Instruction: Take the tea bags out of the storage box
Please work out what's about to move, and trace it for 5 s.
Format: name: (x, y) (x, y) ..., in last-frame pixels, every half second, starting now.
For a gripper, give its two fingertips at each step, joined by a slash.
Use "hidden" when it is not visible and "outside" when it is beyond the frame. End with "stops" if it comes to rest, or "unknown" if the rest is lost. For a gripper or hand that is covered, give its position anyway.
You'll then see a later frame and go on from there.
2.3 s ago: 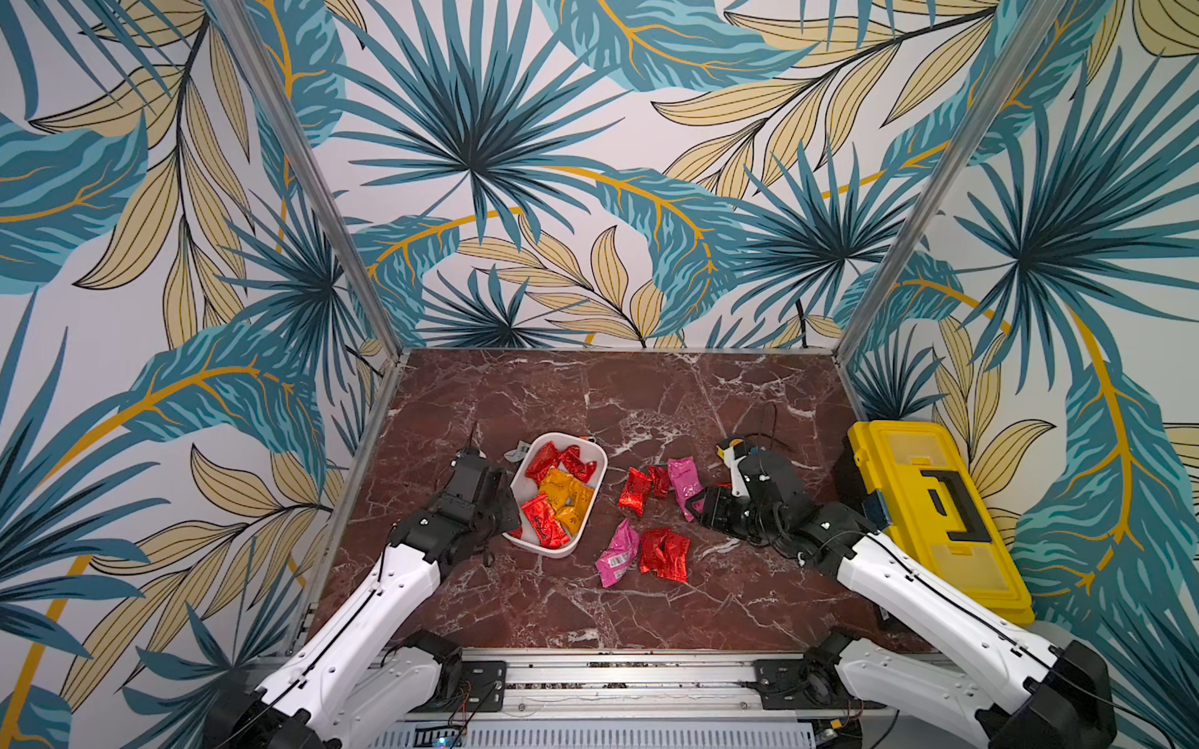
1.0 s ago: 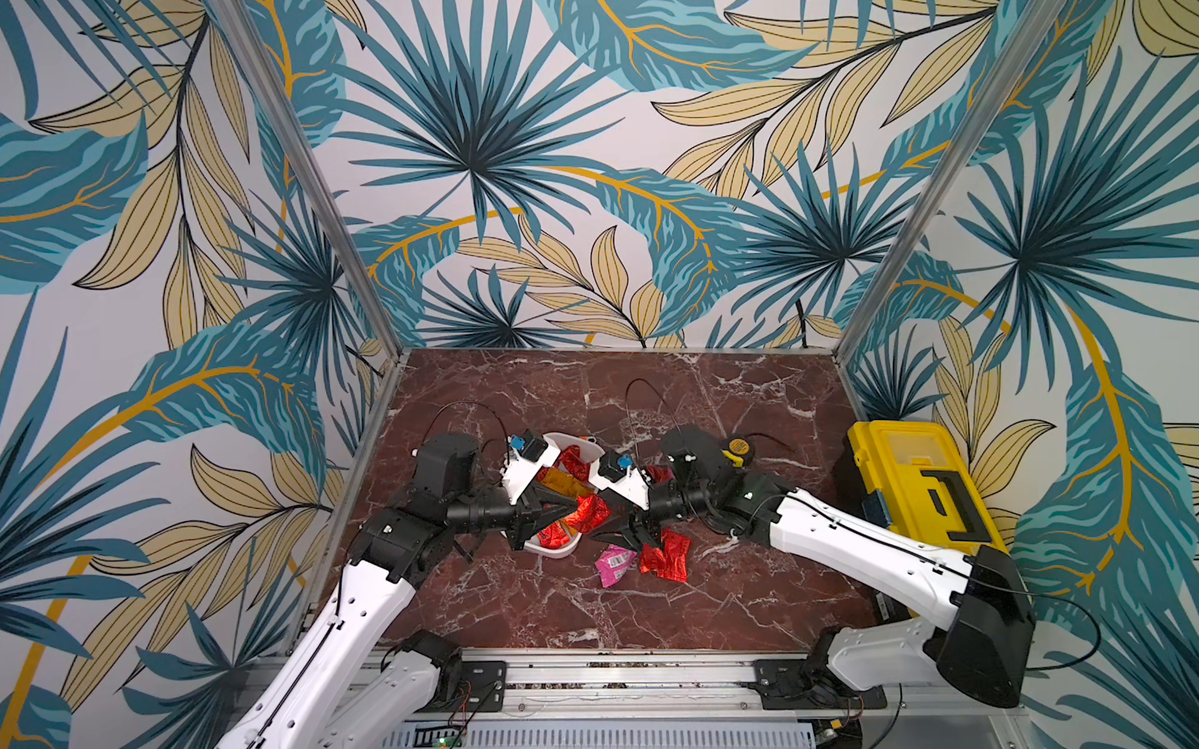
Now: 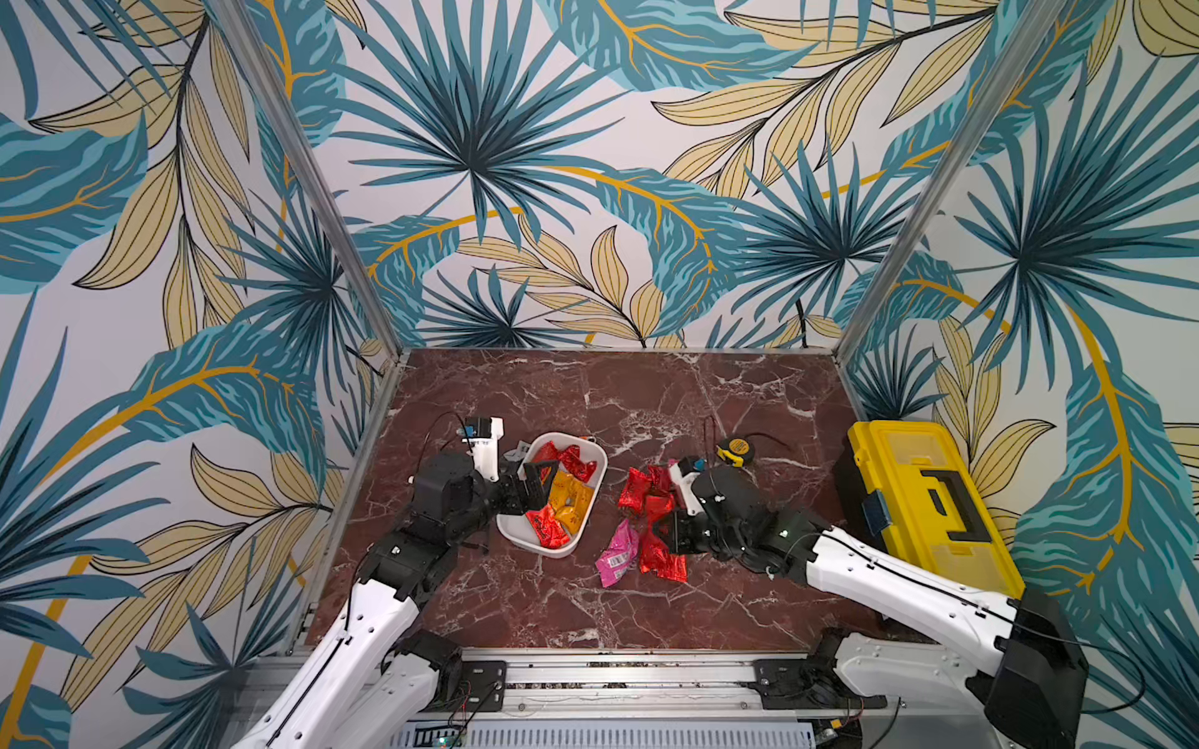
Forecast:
white storage box: (555, 494) (555, 494) (555, 494) (554, 494) (542, 496) (527, 499) stops
red tea bag: (658, 509) (719, 562) stops
yellow tea bag: (560, 487) (560, 487) (560, 487) (560, 487) (552, 489) (541, 492) (538, 493) (536, 494) (572, 492) (599, 490) (603, 489)
yellow tea bag: (573, 507) (573, 507) (573, 507) (573, 507) (561, 510) (547, 513) (544, 513) (540, 514) (529, 514) stops
red tea bag: (577, 463) (577, 463) (577, 463) (577, 463) (561, 463) (543, 466) (544, 469) (545, 470) hidden hidden hidden
red tea bag: (543, 463) (543, 463) (543, 463) (543, 463) (530, 463) (518, 465) hidden hidden hidden hidden hidden
red tea bag: (547, 526) (547, 526) (547, 526) (547, 526) (537, 530) (523, 536) (519, 538) stops
robot's left gripper: (515, 466)/(555, 464) (523, 476)/(559, 468) (514, 498)/(551, 490) (509, 493)/(541, 483) (506, 490)/(538, 481) (507, 501)/(535, 493) (527, 514)/(551, 509) (544, 503)/(545, 503) (574, 481)/(576, 481) (599, 489)/(610, 488) (540, 455)/(571, 452)
robot's right gripper: (656, 528)/(660, 528) (715, 571)/(719, 572) (714, 549)/(739, 554) (625, 482)/(645, 488) (579, 474)/(594, 479) (554, 474)/(568, 478) (606, 466)/(623, 471) (631, 483)/(648, 487) (642, 490)/(659, 494) (660, 497)/(677, 503) (656, 503)/(674, 508)

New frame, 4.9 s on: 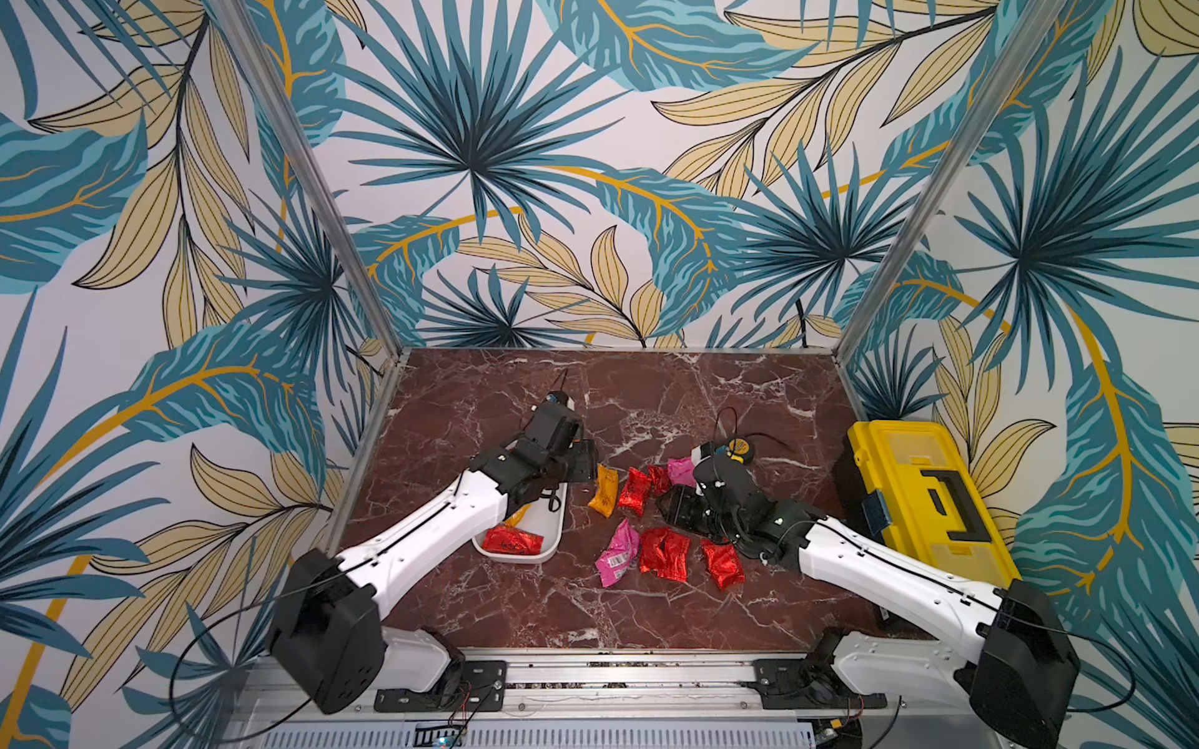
yellow tea bag: (523, 513) (519, 515) (531, 507) (556, 487) (590, 481) (610, 480) (683, 487) (770, 510) (772, 503) stops
robot's left gripper: (565, 457)/(594, 455) (497, 494)/(531, 497) (504, 508)/(522, 512) (524, 493)/(530, 494) (577, 503)/(581, 504) (576, 501)/(592, 506) (544, 465)/(578, 467) (518, 482)/(550, 476) (512, 487)/(543, 477) (528, 494)/(552, 477) (529, 476)/(548, 459)
robot's right gripper: (658, 501)/(676, 507) (643, 500)/(659, 505) (641, 499)/(658, 504) (635, 498)/(653, 503) (600, 472)/(618, 479) (599, 477)/(601, 478) (715, 480)/(716, 481) (794, 502)/(796, 503) (786, 487)/(803, 504) (772, 486)/(794, 501) (761, 489)/(782, 503)

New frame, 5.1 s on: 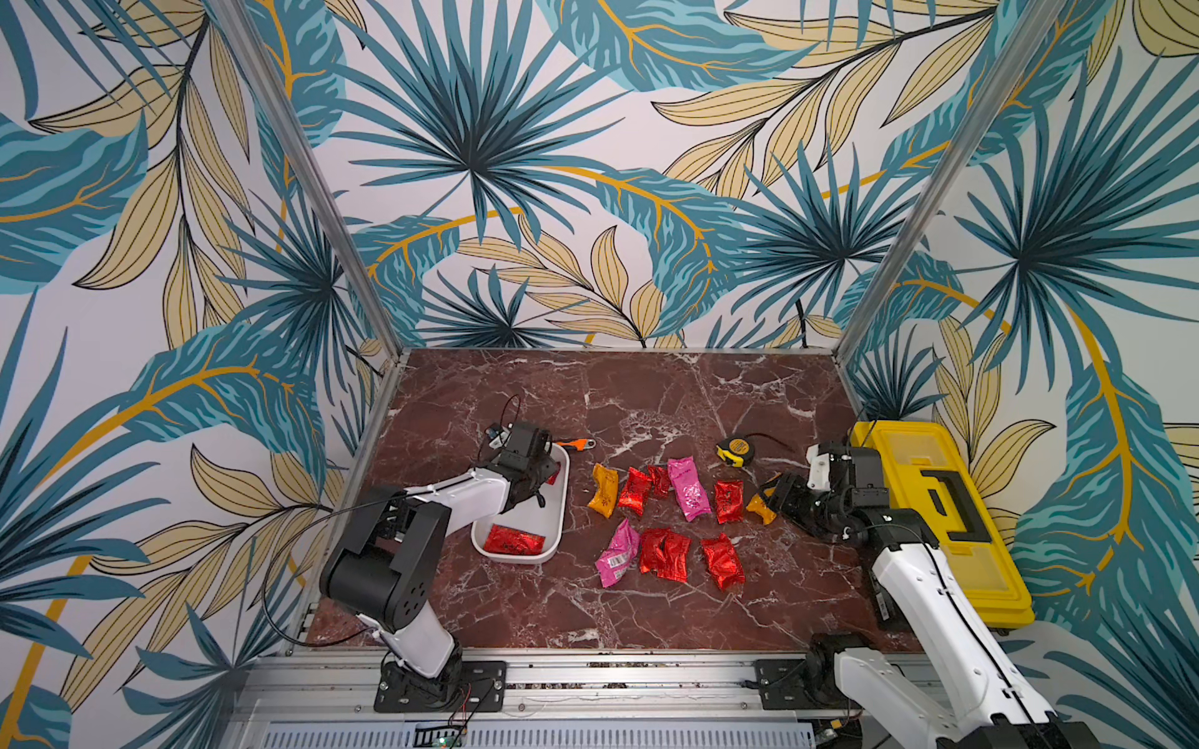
red tea bag: (545, 470) hidden hidden hidden (665, 522) stops
robot's left gripper: (528, 475)/(545, 459) (537, 467)/(538, 466) (565, 473)/(566, 472) (663, 507)/(665, 507) (661, 518)/(673, 520) (642, 475)/(665, 475) (524, 459)/(546, 450) (453, 483)/(471, 466) (443, 499)/(462, 479) stops
robot's right gripper: (760, 489)/(780, 503) (743, 492)/(761, 503) (724, 495)/(741, 503) (736, 490)/(754, 500) (739, 493)/(757, 502) (714, 498)/(732, 504) (626, 483)/(646, 482) (537, 478)/(557, 478) (497, 476)/(516, 481) (495, 464)/(510, 470) (497, 462)/(512, 468)

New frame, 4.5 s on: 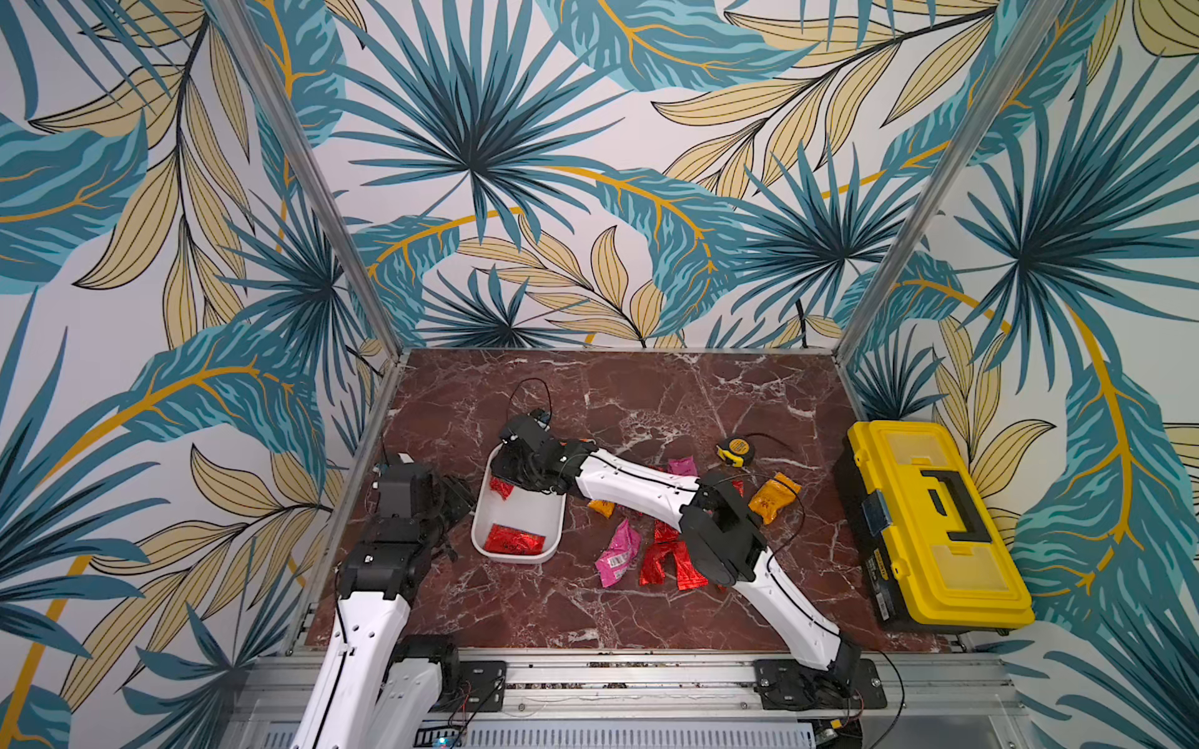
red tea bag: (502, 476) (502, 476) (499, 477) (514, 487) (534, 500) hidden hidden hidden (757, 558) stops
robot's left gripper: (445, 503)/(465, 484) (445, 506)/(465, 487) (444, 507)/(465, 488) (443, 512)/(463, 493) (446, 511)/(466, 492) (456, 506)/(476, 490) (474, 506)/(495, 493) (475, 497)/(496, 484) (444, 486)/(476, 465) (417, 461)/(463, 437) (426, 457)/(472, 443)
robot's right gripper: (494, 462)/(509, 469) (498, 463)/(512, 469) (502, 467)/(506, 469) (504, 470)/(505, 470) (539, 495)/(540, 495) (649, 527)/(651, 526) (750, 545)/(752, 546) (755, 550)/(765, 550) (752, 508)/(794, 515) (783, 469)/(827, 481) (767, 446)/(810, 452)

